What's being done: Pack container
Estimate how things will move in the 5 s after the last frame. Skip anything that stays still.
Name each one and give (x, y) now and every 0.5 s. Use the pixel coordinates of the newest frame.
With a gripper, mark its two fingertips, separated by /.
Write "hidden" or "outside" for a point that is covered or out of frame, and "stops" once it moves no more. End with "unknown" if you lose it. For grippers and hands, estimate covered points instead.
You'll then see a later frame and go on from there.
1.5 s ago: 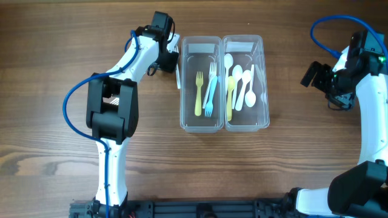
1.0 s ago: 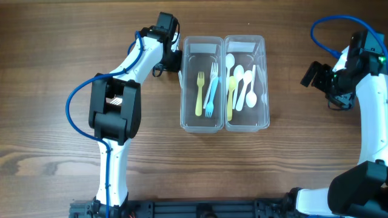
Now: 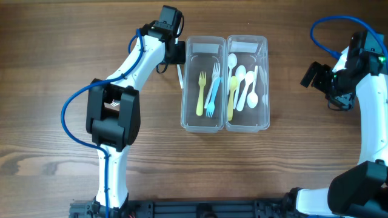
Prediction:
white plastic fork: (178, 65) (175, 66) (173, 66) (173, 69) (188, 79) (203, 90) (209, 94) stops
white plastic fork: (127, 90) (127, 90) (127, 90) (127, 90) (127, 90) (127, 90) (127, 90) (127, 90) (127, 90) (127, 93) (170, 71)
robot's left gripper: (170, 58)/(182, 58) (172, 65)/(183, 64) (173, 66)/(184, 66) (167, 70)/(168, 70) (172, 48)/(172, 48) (205, 76)/(215, 80) (141, 64)/(158, 69) (120, 80)/(133, 84) (126, 89)/(132, 91) (128, 95)/(129, 95) (173, 64)/(173, 64)

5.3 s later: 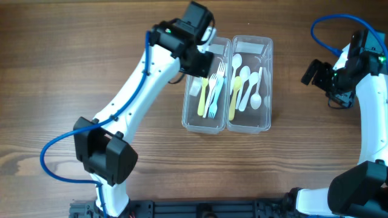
white plastic fork: (210, 94) (210, 94) (210, 94) (205, 92) stops
white plastic fork: (200, 74) (208, 93) (208, 93) (200, 91) (197, 90) stops
clear container of forks: (207, 84) (207, 84) (207, 84) (201, 84) stops
clear container of spoons: (250, 84) (250, 84) (250, 84) (244, 83) stops
robot's left gripper: (201, 69)/(202, 69) (200, 79)/(217, 83) (174, 52)/(193, 53) (139, 62)/(155, 60) (135, 54)/(149, 54) (78, 58)/(110, 59) (56, 78)/(108, 79) stops
robot's right gripper: (303, 79)/(330, 96) (303, 63)/(329, 79) (289, 70)/(289, 70) (262, 69)/(262, 69) (288, 53)/(288, 53) (352, 63)/(355, 63) (326, 86)/(375, 82) (322, 91)/(369, 88) (319, 94)/(366, 92) (320, 94)/(368, 92) (308, 110)/(349, 112)

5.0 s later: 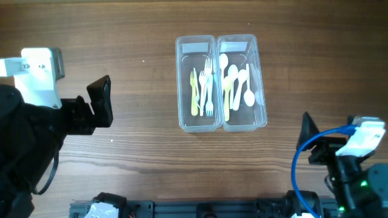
robot's left gripper: (56, 79)/(108, 80) (56, 79)/(108, 80) (56, 79)/(108, 80) (56, 79)/(108, 80) (56, 79)/(108, 80) (53, 76)/(105, 76) (35, 86)/(85, 80) (69, 106)/(108, 101) (89, 119)/(123, 116) (97, 124)/(129, 120) (97, 124)/(129, 120)
robot's right gripper: (308, 110)/(349, 112) (287, 117)/(321, 119) (281, 116)/(313, 118) stops

